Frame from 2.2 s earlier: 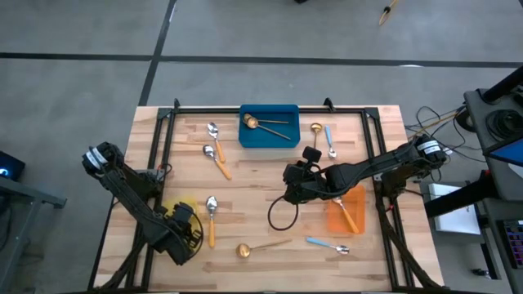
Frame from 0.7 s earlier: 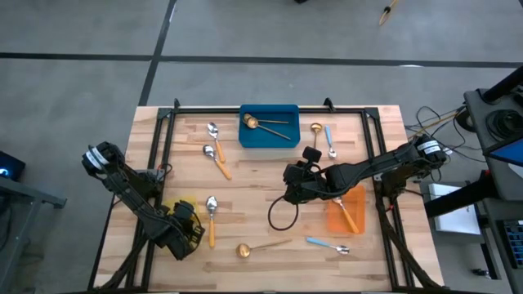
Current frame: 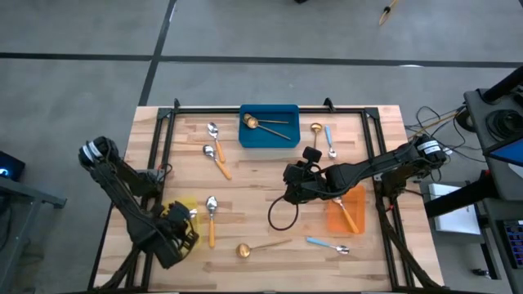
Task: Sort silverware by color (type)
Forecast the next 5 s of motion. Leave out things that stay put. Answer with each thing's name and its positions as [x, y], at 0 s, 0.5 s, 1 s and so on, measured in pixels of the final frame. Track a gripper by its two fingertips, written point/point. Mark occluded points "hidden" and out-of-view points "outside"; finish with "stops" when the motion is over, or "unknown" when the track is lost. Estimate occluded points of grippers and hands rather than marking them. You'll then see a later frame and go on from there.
silver spoon with light blue handle: [181, 225] [204, 223] [221, 238] [237, 250] [235, 244] [236, 242] [241, 242] [245, 243] [250, 243] stops
robot's left gripper: [185, 223]/[186, 223] [211, 222]/[211, 222] [232, 235]/[232, 235] [244, 250]/[244, 250] [237, 242]/[237, 243] [239, 240]/[239, 240] [244, 245]/[244, 246] [253, 246]/[253, 247] [252, 246]/[252, 246] [254, 244]/[253, 245] [259, 248]/[259, 248]
robot's right gripper: [288, 168]/[289, 166] [285, 175]/[286, 173] [272, 211]/[272, 208] [267, 215]/[267, 212] [260, 222]/[260, 219] [261, 230]/[259, 225] [258, 247]/[252, 234] [251, 258]/[244, 245] [252, 253]/[245, 240] [257, 250]/[250, 236] [255, 256]/[248, 245]

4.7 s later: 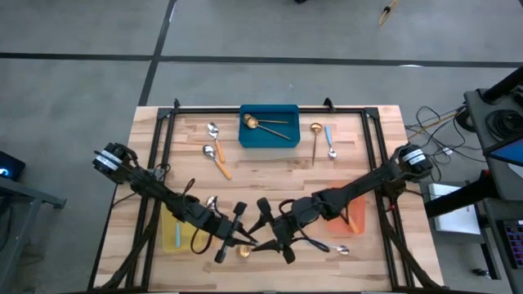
silver spoon with light blue handle: [252, 243] [251, 241] [250, 239] [251, 233] [255, 220] [259, 208] [260, 203] [259, 204] [258, 204] [257, 204] [214, 209]
robot's left gripper: [258, 245]/[257, 245] [261, 244]/[260, 245] [261, 243]/[261, 244] [265, 229]/[264, 234] [260, 211]/[260, 222] [245, 201]/[248, 211] [257, 200]/[260, 210] [262, 203]/[264, 210] [266, 211]/[266, 212] [261, 207]/[261, 207] [222, 211]/[222, 211]
robot's right gripper: [251, 250]/[245, 236] [253, 253]/[248, 246] [247, 245]/[247, 245] [248, 236]/[248, 236] [247, 224]/[247, 224] [251, 203]/[251, 203] [255, 201]/[255, 200] [255, 205]/[255, 204] [255, 208]/[255, 208] [256, 199]/[256, 195] [261, 197]/[263, 185]

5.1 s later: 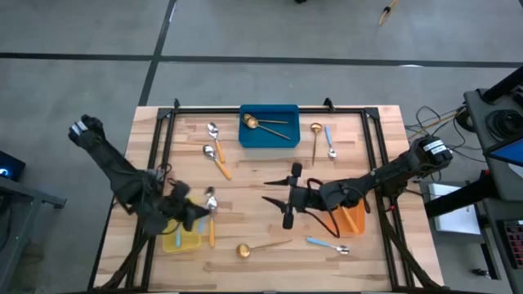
silver spoon with light blue handle: [205, 210] [185, 216] [178, 219] [179, 217] [182, 218] [184, 221] [185, 223] [183, 225] stops
robot's left gripper: [209, 211]/[210, 211] [191, 218]/[191, 218] [183, 222]/[183, 222] [184, 218]/[185, 219] [187, 216]/[188, 217] [189, 223]/[189, 223] [189, 224]/[190, 224] [190, 225]/[192, 226] [189, 226]/[193, 230] [186, 221]/[189, 227] [185, 223]/[189, 229]
robot's right gripper: [261, 196]/[263, 184] [265, 187]/[269, 177] [263, 178]/[267, 168] [260, 167]/[265, 158] [257, 165]/[263, 155] [257, 166]/[263, 156] [257, 166]/[262, 156] [258, 166]/[263, 156] [258, 170]/[263, 160] [259, 173]/[263, 163] [263, 177]/[267, 167]

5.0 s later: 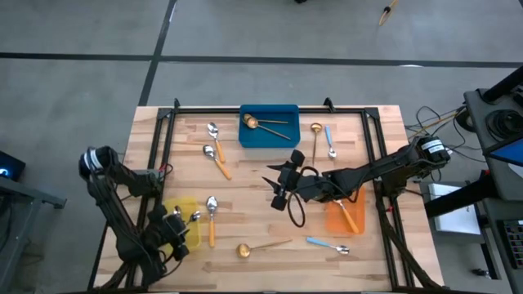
silver spoon with light blue handle: [182, 227] [182, 227] [182, 226] [181, 226] [186, 235] [188, 245] [210, 266] [214, 264] [214, 255] [213, 246] [216, 244]
robot's left gripper: [185, 223]/[189, 229] [186, 220]/[190, 227] [186, 221]/[190, 225] [186, 222]/[187, 223] [198, 229]/[198, 230] [200, 242]/[200, 242] [214, 273]/[213, 274] [233, 263]/[232, 264] [219, 249]/[219, 250] stops
robot's right gripper: [263, 177]/[267, 167] [263, 183]/[267, 173] [263, 184]/[267, 175] [263, 184]/[267, 175] [261, 194]/[264, 184] [249, 208]/[250, 199] [251, 212]/[251, 203] [252, 214]/[252, 205] [245, 229]/[244, 219] [223, 238]/[222, 227] [219, 246]/[217, 235]

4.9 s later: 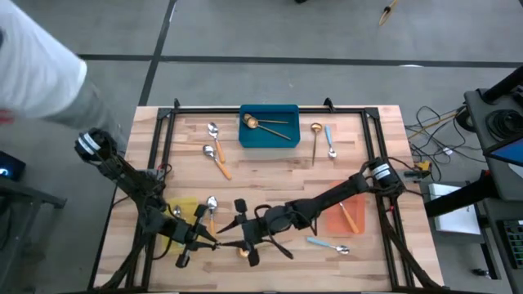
silver spoon with light blue handle: [215, 246] [221, 238] [221, 238] [221, 238] [222, 233] [224, 220] [225, 208] [236, 199] [253, 193] stops
robot's left gripper: [220, 246]/[219, 247] [224, 238]/[224, 240] [225, 237]/[225, 238] [225, 237]/[225, 239] [228, 227]/[226, 235] [228, 218]/[228, 229] [226, 201]/[228, 212] [225, 200]/[228, 211] [225, 200]/[228, 211] [225, 200]/[228, 211] [232, 199]/[234, 210]
robot's right gripper: [219, 245]/[217, 234] [219, 247]/[216, 236] [218, 244]/[216, 236] [218, 241]/[218, 241] [218, 238]/[218, 238] [217, 232]/[217, 232] [221, 208]/[221, 208] [237, 196]/[237, 196] [249, 190]/[249, 190] stops

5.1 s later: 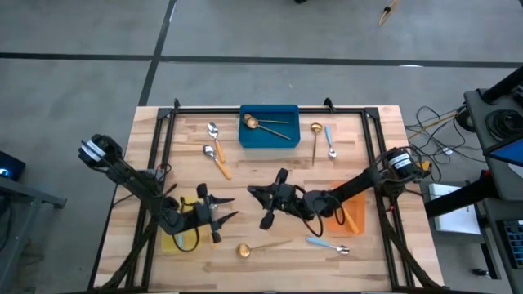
silver spoon with light blue handle: [252, 190] [246, 193] [241, 196] [239, 197] [239, 197] [235, 194] [232, 196] [230, 198] [217, 204] [200, 221] [190, 235]
robot's left gripper: [235, 200]/[238, 210] [237, 195]/[243, 204] [237, 194]/[243, 203] [238, 193]/[243, 201] [238, 191]/[244, 199] [237, 185]/[242, 190] [238, 189]/[238, 190] [236, 192]/[237, 193] [222, 195]/[222, 196] [201, 231]/[201, 232] [199, 228]/[199, 228]
robot's right gripper: [247, 188]/[247, 188] [240, 192]/[240, 192] [236, 195]/[236, 194] [235, 196]/[235, 196] [236, 195]/[236, 195] [234, 190]/[234, 190] [230, 192]/[230, 192] [228, 195]/[230, 192] [234, 198]/[237, 189] [244, 183]/[247, 174] [244, 180]/[248, 172]

